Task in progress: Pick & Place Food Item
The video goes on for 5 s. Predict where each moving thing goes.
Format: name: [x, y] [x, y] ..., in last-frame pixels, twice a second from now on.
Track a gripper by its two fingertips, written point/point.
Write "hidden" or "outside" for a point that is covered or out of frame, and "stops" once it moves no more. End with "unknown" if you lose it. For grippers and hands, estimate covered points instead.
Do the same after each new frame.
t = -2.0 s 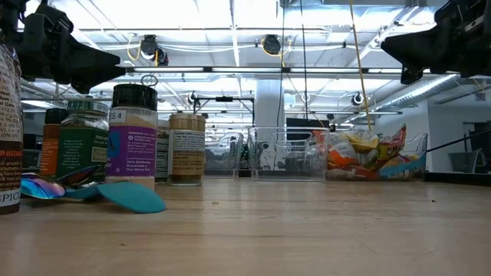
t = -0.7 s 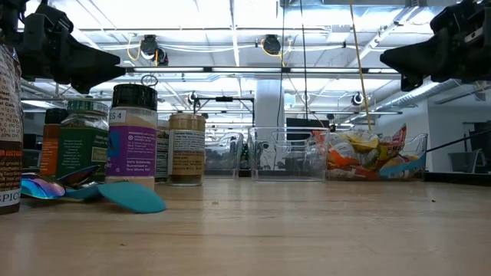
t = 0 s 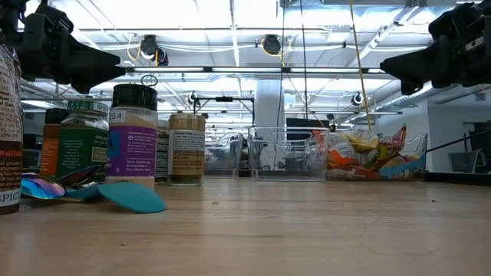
white-label spice jar: [156, 151] [156, 151] [156, 151] [156, 151] [156, 151] [156, 151] [156, 151] [156, 151] [160, 136] [172, 99] [177, 108]
robot's left gripper: [127, 69]/[121, 59] [127, 69]/[121, 59] [127, 69]/[121, 59] [126, 49]/[119, 32] [129, 58]/[126, 38] [158, 69]/[155, 52] [163, 109]/[166, 105] [162, 135]/[165, 134] [164, 127]/[166, 126] [172, 76]/[179, 71] [169, 98]/[179, 97]

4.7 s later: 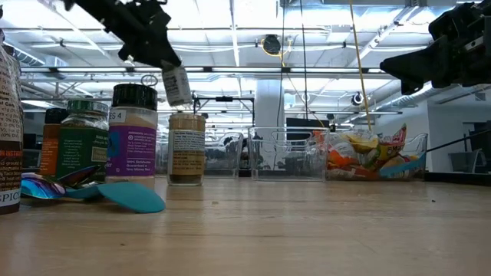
white-label spice jar: [176, 84] [177, 123] hidden hidden hidden hidden hidden hidden hidden hidden hidden
tan spice jar with gold lid: [186, 150] [186, 150] [186, 150] [186, 150] [186, 150] [186, 150] [186, 150] [186, 150] [186, 150] [188, 143] [199, 112]
robot's left gripper: [173, 69]/[182, 65] [172, 114]/[183, 113] [174, 141]/[185, 141] [174, 143]/[187, 142] [177, 119]/[193, 115] [209, 70]/[214, 56] [222, 53]/[220, 31] [206, 98]/[206, 92] [193, 117]/[194, 114] [194, 132]/[195, 132] [201, 98]/[205, 95]

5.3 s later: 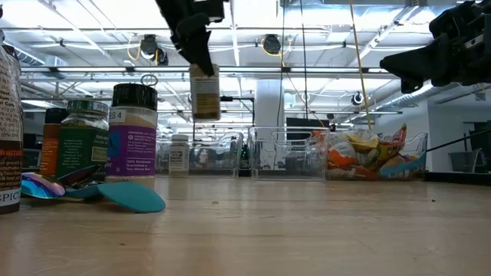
tan spice jar with gold lid: [205, 93] [181, 122] [167, 142] [160, 153] stops
robot's left gripper: [207, 76]/[211, 76] [179, 109]/[187, 108] [159, 134]/[170, 135] [158, 134]/[171, 135] [162, 130]/[174, 131] [161, 106]/[175, 104] [189, 65]/[199, 52] [205, 39]/[211, 22] [209, 33]/[213, 12] [214, 15]/outside outside

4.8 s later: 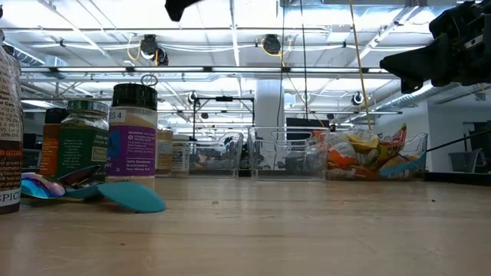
orange spice bottle with black cap: [56, 146] [56, 146] [56, 146] [56, 146] [60, 146] [70, 146] [76, 146] [78, 146] hidden hidden hidden
robot's left gripper: outside outside [111, 57]/[108, 31] [68, 74]/[84, 68] [32, 109]/[53, 109] [47, 112]/[65, 109] [59, 112]/[74, 110] [80, 112]/[95, 106] [82, 114]/[101, 109] [76, 125]/[94, 122] [77, 125]/[89, 122]

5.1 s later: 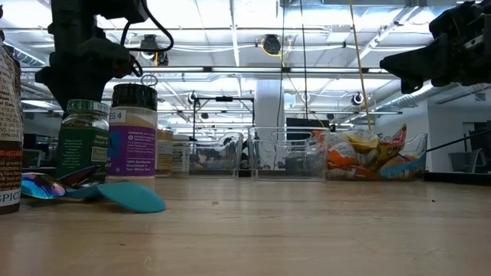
orange spice bottle with black cap: hidden [123, 109] [150, 123] [177, 137] [198, 149] [196, 152] [194, 155] stops
robot's left gripper: [77, 124]/[90, 122] [125, 89]/[134, 83] [184, 54]/[192, 48] [205, 105]/[212, 104] [197, 136]/[205, 136] [190, 141]/[200, 141] [191, 143]/[201, 143] [190, 132]/[202, 132] [204, 83]/[215, 79] [240, 27]/[245, 15] outside

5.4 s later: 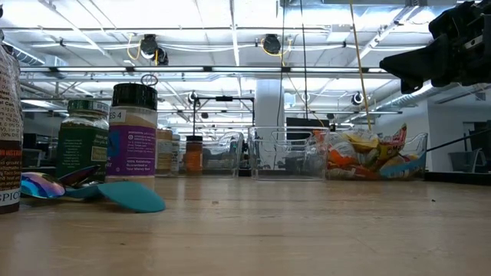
green herb jar: [84, 144] [84, 144] [84, 144] [84, 144] [84, 144] [84, 144] [83, 144] [81, 143] [78, 143] [104, 116] [144, 75]
robot's left gripper: outside outside [128, 34]/[125, 14] [87, 76]/[93, 67] [88, 88]/[96, 78] [89, 96]/[99, 89] [89, 105]/[98, 100] [77, 126]/[84, 124] [78, 125]/[84, 124] [91, 100]/[98, 98] [167, 49]/[175, 40]

